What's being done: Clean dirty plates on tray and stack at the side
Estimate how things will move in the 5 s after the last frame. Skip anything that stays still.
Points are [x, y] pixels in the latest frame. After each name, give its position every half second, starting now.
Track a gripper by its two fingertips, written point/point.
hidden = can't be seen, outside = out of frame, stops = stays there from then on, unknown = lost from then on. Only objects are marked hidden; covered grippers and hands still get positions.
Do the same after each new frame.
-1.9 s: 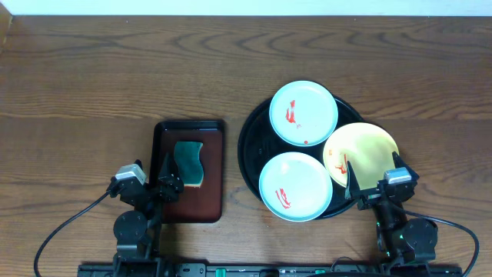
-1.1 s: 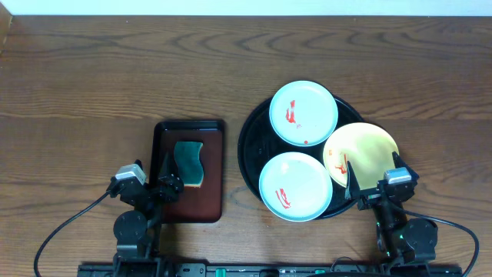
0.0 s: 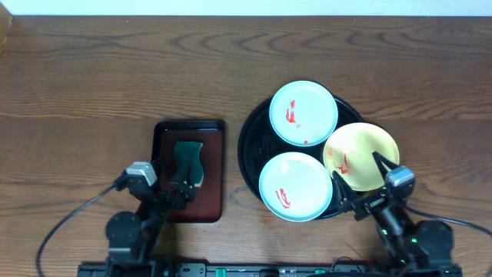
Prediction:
green and yellow sponge: [188, 164] [188, 164] [188, 164] [188, 164] [188, 164] [185, 163] [185, 162] [200, 164] [221, 166] [271, 168] [281, 177]
light blue plate: [295, 186] [295, 186] [295, 186] [295, 186] [295, 186] [295, 186] [293, 184] [289, 178] [285, 173] stops
robot's left gripper: [161, 158]/[188, 158] [151, 157]/[182, 150] [163, 175]/[190, 166] [177, 166]/[197, 164] [188, 159]/[190, 159] [181, 157]/[184, 157] [176, 165]/[179, 165] [190, 171]/[192, 170] [219, 162]/[221, 162] [275, 168]/[277, 168] [287, 179]/[289, 179]
robot's right gripper: [335, 172]/[372, 155] [339, 150]/[377, 142] [323, 145]/[353, 145] [298, 165]/[323, 157] [296, 169]/[321, 160] [314, 172]/[342, 169] [320, 193]/[340, 194] [318, 177]/[318, 177] [320, 174]/[320, 174] stops

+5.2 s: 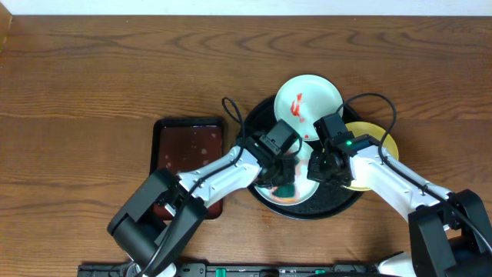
green and yellow sponge: [284, 180] [264, 168] [286, 164] [303, 166] [289, 168] [275, 169] [294, 169] [307, 168] [305, 171] [280, 172] [258, 162]
light blue plate: [308, 108] [314, 109] [327, 106] [322, 105] stops
yellow plate: [361, 156] [361, 162] [371, 161] [371, 157] [370, 159] [370, 160] [370, 157] [370, 155] [370, 153] [370, 157] [369, 158]
round black tray: [307, 155] [306, 154] [318, 151] stops
robot's left gripper: [279, 179]/[281, 178] [255, 166]/[257, 165] [288, 159]/[290, 159] [305, 164]/[307, 164] [293, 172]/[295, 172] [264, 167]/[266, 167] [296, 168]/[299, 168] [310, 165]/[312, 165] [308, 169]/[310, 169] [270, 171]/[272, 171] [253, 155]/[256, 155]

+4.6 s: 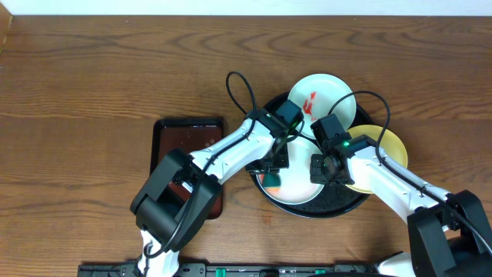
green and yellow sponge: [272, 172] [253, 159] [205, 155] [182, 165] [181, 170] stops
light blue plate: [291, 170] [293, 172] [299, 158] [303, 148] [302, 146] [301, 145] [301, 143] [303, 141] [310, 148] [335, 148] [403, 130]
robot's left gripper: [265, 169]/[267, 169] [250, 149]/[252, 149] [181, 145]/[184, 144] [173, 166]/[175, 165] stops
robot's right gripper: [324, 175]/[324, 175] [325, 177]/[325, 177] [334, 155]/[334, 155] [337, 138]/[337, 138] [326, 138]/[326, 138] [327, 137]/[327, 137] [327, 137]/[327, 137] [329, 135]/[329, 135] [332, 138]/[332, 138] [359, 139]/[359, 139] [453, 145]/[453, 145]

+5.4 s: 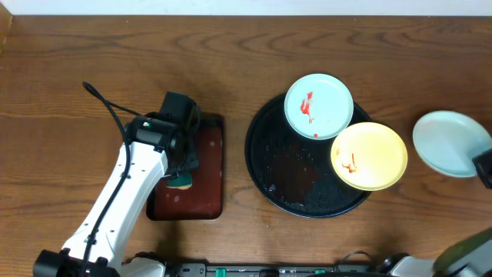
green and yellow sponge: [181, 170] [181, 170] [181, 170] [181, 170] [181, 170] [182, 169] [184, 169] [188, 169] [194, 171] [195, 170] [196, 163]
light blue plate: [453, 144] [447, 155] [442, 152] stops
yellow plate: [369, 156] [369, 156] [369, 156] [369, 157] [360, 158] [326, 156] [301, 175] stops
robot's left gripper: [174, 166]/[176, 165] [174, 166]/[176, 165] [174, 166]/[176, 165] [173, 167]/[176, 166] [173, 167]/[176, 166] [178, 164]/[180, 164] [180, 165]/[182, 164] [182, 160]/[185, 159] [189, 174]/[191, 173] [191, 172]/[194, 171] [191, 160]/[193, 159]
robot's right gripper: [483, 173]/[483, 173] [468, 149]/[475, 160] [400, 146]/[414, 153] [402, 165]/[408, 168] [401, 173]/[401, 173] [356, 157]/[356, 157] [332, 179]/[338, 181] [334, 156]/[342, 156] [335, 160]/[344, 159] [337, 160]/[347, 159] [333, 172]/[339, 172]

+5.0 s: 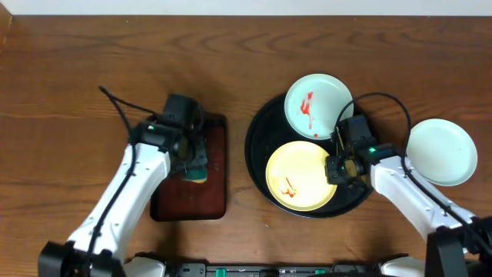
green and yellow sponge: [196, 163] [233, 162] [289, 168] [289, 176] [277, 167] [295, 163] [305, 167] [312, 170] [294, 167] [282, 161] [306, 166]
light blue plate: [319, 106] [320, 106] [322, 106] [324, 107] [329, 108] [341, 105] [338, 103] [339, 104] [343, 106] [344, 108] [339, 106]
yellow plate: [302, 175] [301, 173] [301, 170] [301, 169] [299, 167] [310, 165] [313, 166] [312, 166] [307, 164] [302, 163] [304, 166]
round black tray: [312, 153] [313, 153] [315, 152] [316, 152] [317, 152] [327, 149] [329, 149] [329, 149] [327, 149] stops
robot's left gripper: [191, 160]/[193, 159] [227, 153]/[230, 153] [289, 166]/[291, 166] [284, 176]/[286, 176] [267, 166]/[270, 166] [298, 163]/[300, 163] [310, 167]/[312, 167] [326, 177]/[328, 177] [289, 173]/[292, 173] [269, 159]/[272, 159] [310, 163]/[312, 164]
robot's right gripper: [333, 172]/[339, 172] [335, 172]/[335, 172] [335, 172]/[335, 172] [335, 174]/[335, 174] [333, 175]/[333, 175] [343, 173]/[343, 173] [348, 171]/[348, 171] [348, 172]/[348, 172] [340, 174]/[340, 174] [335, 175]/[335, 175] [339, 174]/[339, 174]

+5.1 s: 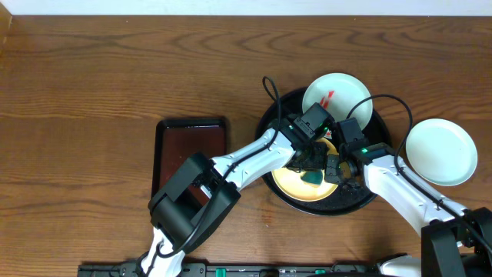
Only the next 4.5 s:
green and yellow sponge: [313, 167] [295, 166] [271, 155] [224, 142] [197, 153] [183, 166] stops
yellow plate: [305, 167] [305, 167] [306, 169] [316, 158] [322, 147] [326, 138] [328, 135] stops
robot's left gripper: [314, 165]/[317, 165] [288, 166]/[290, 166] [257, 154]/[259, 155] [209, 132]/[212, 132] [174, 159]/[176, 158] [174, 163]/[176, 162] stops
robot's right gripper: [340, 174]/[340, 174] [341, 175]/[341, 175] [339, 175]/[339, 175] [350, 156]/[350, 156] [363, 132]/[363, 132] [352, 131]/[352, 131] stops

